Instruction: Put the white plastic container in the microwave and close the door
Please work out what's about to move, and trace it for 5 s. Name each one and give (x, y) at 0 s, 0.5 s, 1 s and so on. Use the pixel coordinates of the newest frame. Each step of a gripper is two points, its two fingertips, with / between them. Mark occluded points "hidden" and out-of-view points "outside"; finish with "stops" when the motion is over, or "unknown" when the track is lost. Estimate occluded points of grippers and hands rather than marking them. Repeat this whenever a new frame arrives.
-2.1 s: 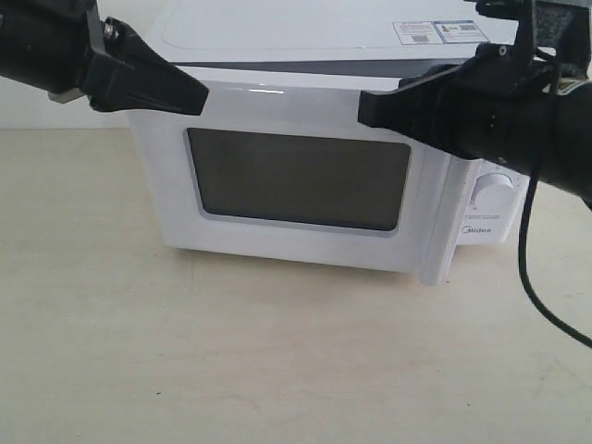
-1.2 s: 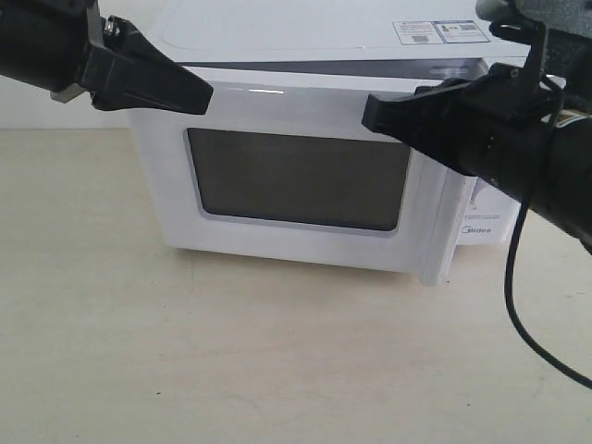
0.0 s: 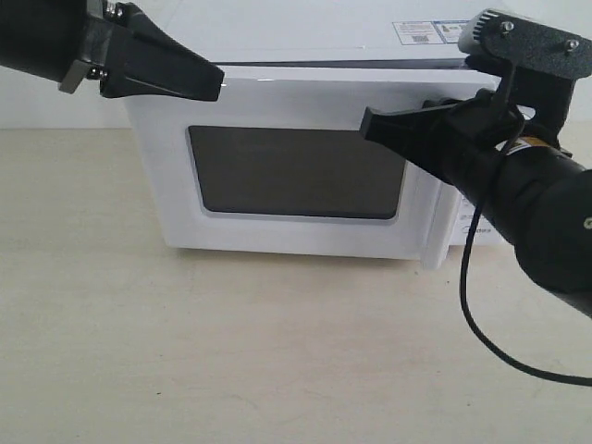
robot's left gripper: (224, 88)/(226, 89) (225, 90)/(227, 91) (225, 91)/(227, 91) (225, 88)/(227, 89) (208, 55)/(210, 56) outside outside outside outside outside outside
robot's right gripper: (429, 108)/(429, 108) (407, 105)/(407, 105) (414, 93)/(414, 93) (417, 68)/(417, 68) (573, 110)/(573, 110) outside stops

